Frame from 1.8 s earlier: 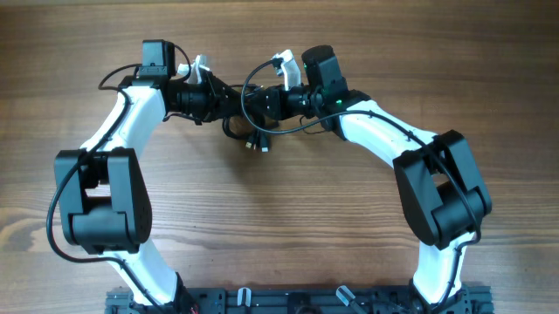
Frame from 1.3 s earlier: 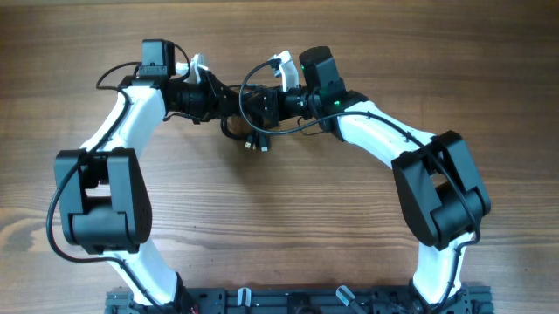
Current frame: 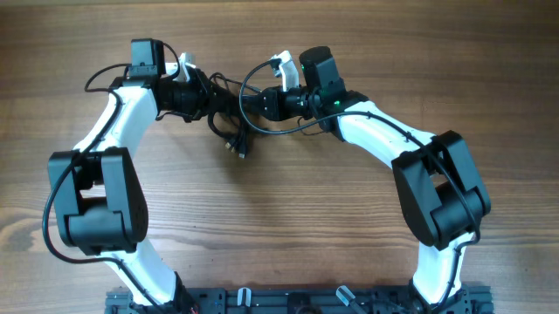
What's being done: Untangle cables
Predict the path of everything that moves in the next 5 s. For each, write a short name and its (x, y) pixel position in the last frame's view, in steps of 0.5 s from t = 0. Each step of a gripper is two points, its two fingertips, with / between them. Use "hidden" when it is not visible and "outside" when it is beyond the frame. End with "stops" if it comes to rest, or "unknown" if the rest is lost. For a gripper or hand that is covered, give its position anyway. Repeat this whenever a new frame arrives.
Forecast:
tangled black cable bundle: (231, 113) (232, 113) (236, 114) (239, 116) (240, 117) (241, 117) (243, 118) stops
robot's left gripper: (228, 99)/(230, 96) (228, 99)/(229, 96) (237, 102)/(239, 100) (237, 102)/(240, 100) (236, 102)/(241, 98) (238, 104)/(243, 100) (243, 102)/(248, 99) (246, 107)/(250, 106) (240, 112)/(252, 107) (238, 114)/(246, 112) (237, 108)/(247, 106)
robot's right gripper: (248, 105)/(254, 104) (249, 105)/(254, 104) (249, 106)/(254, 104) (249, 108)/(256, 106) (251, 108)/(258, 108) (255, 110)/(264, 111) stops

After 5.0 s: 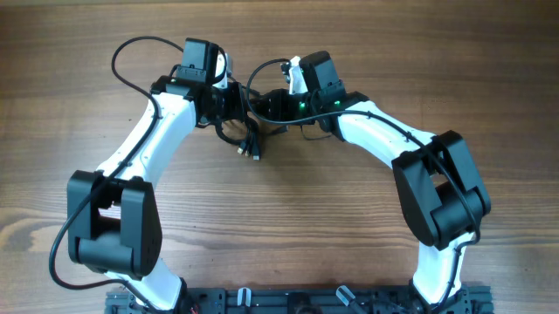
robot's left gripper: (237, 108)/(247, 106) (238, 108)/(244, 106) (239, 111)/(249, 108) (244, 111)/(250, 109) (243, 111)/(250, 109) (243, 107)/(247, 106) (242, 108)/(247, 107) (245, 107)/(246, 106) (245, 106)/(246, 106) (235, 101)/(236, 100) (243, 100)/(243, 100)
robot's right gripper: (257, 109)/(268, 111) (257, 109)/(268, 111) (257, 109)/(268, 111) (257, 109)/(268, 111) (257, 109)/(268, 111) (257, 109)/(268, 111) (257, 109)/(268, 111) (257, 109)/(268, 111) (253, 108)/(264, 109) (244, 106)/(254, 107) (246, 107)/(253, 107)

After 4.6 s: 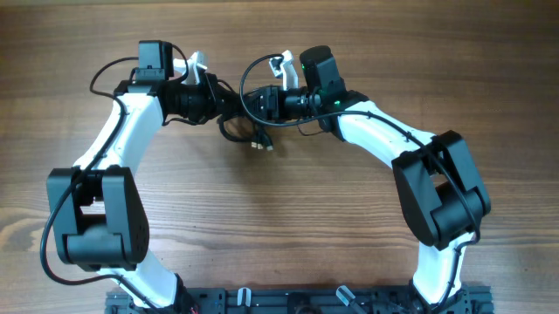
tangled black cable bundle: (246, 118) (251, 121) (256, 124) (257, 126) (257, 126) (257, 126) (257, 128) (245, 128) (237, 127) (260, 124) (266, 122)
robot's left gripper: (239, 101)/(239, 100) (244, 100)/(244, 100) (244, 110)/(244, 110) (231, 121)/(245, 107) (224, 108)/(244, 96) (229, 116)/(246, 107) (228, 114)/(242, 107) (229, 113)/(239, 108) (224, 112)/(234, 107) (241, 115)/(254, 106) (226, 129)/(240, 120)
robot's right gripper: (243, 107)/(253, 107) (247, 107)/(254, 108) (267, 106)/(275, 107) (288, 122)/(301, 128) (282, 124)/(294, 133) (279, 121)/(291, 132) (280, 130)/(281, 130) (260, 128)/(261, 128) (247, 120)/(247, 120) (286, 118)/(286, 118) (291, 115)/(291, 115)

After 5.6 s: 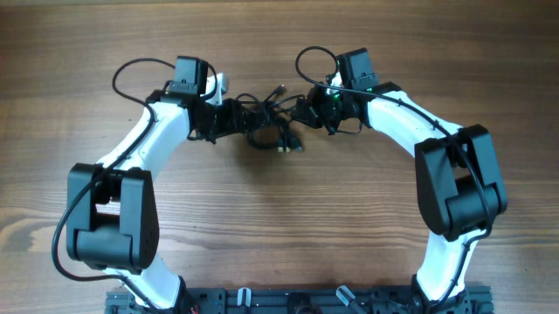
tangled black cable bundle: (271, 121) (275, 124) (273, 118) (272, 115) (273, 115) (273, 114) (263, 113) (262, 113) (258, 125) (257, 139) (267, 136)
robot's left gripper: (232, 128)/(251, 123) (248, 136)/(264, 136) (255, 137)/(261, 138) (256, 138)/(256, 138) (256, 136)/(256, 136) (256, 134)/(256, 134) (256, 134)/(256, 134) (242, 128)/(247, 127) (220, 99)/(240, 97) (234, 105)/(254, 104) (244, 122)/(251, 121)
robot's right gripper: (292, 115)/(292, 116) (294, 114)/(294, 114) (291, 114)/(291, 115) (280, 111)/(280, 112) (282, 120)/(282, 120) (288, 104)/(288, 104) (275, 95)/(275, 95) (275, 96)/(276, 96) (266, 110)/(266, 110) (268, 122)/(268, 122) (282, 102)/(282, 103)

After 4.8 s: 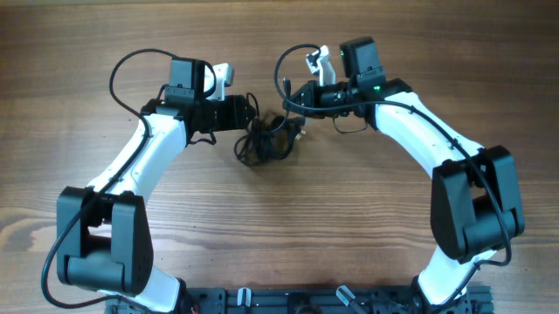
robot's left gripper: (238, 115)/(254, 113) (251, 125)/(252, 125) (254, 124)/(254, 124) stops
robot's right gripper: (284, 105)/(284, 105) (279, 109)/(280, 109) (268, 121)/(268, 121) (260, 127)/(260, 127) (274, 106)/(289, 114) (292, 98)/(305, 107) (283, 107)/(287, 111) (278, 111)/(278, 111) (274, 108)/(290, 119) (284, 121)/(284, 122) (280, 114)/(280, 114)

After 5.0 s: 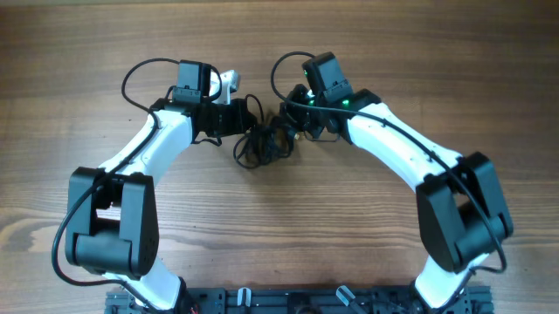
tangled black cable bundle: (265, 138) (262, 139) (260, 141) (259, 141) (260, 138) (261, 138) (263, 141) (265, 145) (270, 151) stops
robot's left gripper: (254, 120)/(254, 120) (254, 121)/(254, 121) (254, 121)/(254, 121) (254, 121)/(254, 121) (244, 118)/(246, 117) (242, 122)/(253, 119) (251, 116)/(259, 113) (255, 134)/(255, 134) (263, 142)/(263, 142) (267, 149)/(267, 149) (263, 140)/(267, 139)
robot's right gripper: (280, 114)/(280, 114) (270, 130)/(271, 130) (256, 129)/(257, 130) (261, 133)/(267, 135) (267, 115)/(283, 112) (271, 111)/(288, 106) (273, 114)/(290, 109) (274, 114)/(293, 108) (278, 124)/(295, 116) (288, 146)/(305, 148) (288, 146)/(305, 148)

